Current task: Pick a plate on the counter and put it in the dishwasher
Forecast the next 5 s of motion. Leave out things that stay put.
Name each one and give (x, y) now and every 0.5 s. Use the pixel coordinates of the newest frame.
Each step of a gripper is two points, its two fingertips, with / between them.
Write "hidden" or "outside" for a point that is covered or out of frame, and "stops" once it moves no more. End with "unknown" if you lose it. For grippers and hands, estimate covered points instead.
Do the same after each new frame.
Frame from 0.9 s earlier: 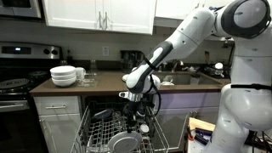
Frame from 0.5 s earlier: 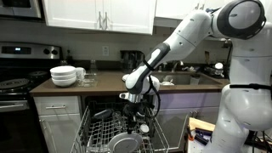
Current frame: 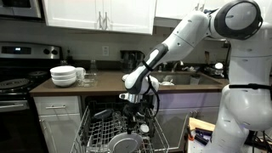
gripper: (129, 134)/(129, 134) (128, 132)/(128, 132) (126, 131)/(126, 131) (125, 132)/(125, 132) (124, 131)/(124, 132) (123, 130)/(125, 133) (122, 128)/(124, 133) (120, 129)/(121, 134) (122, 129)/(123, 138) (128, 128)/(130, 140) unknown

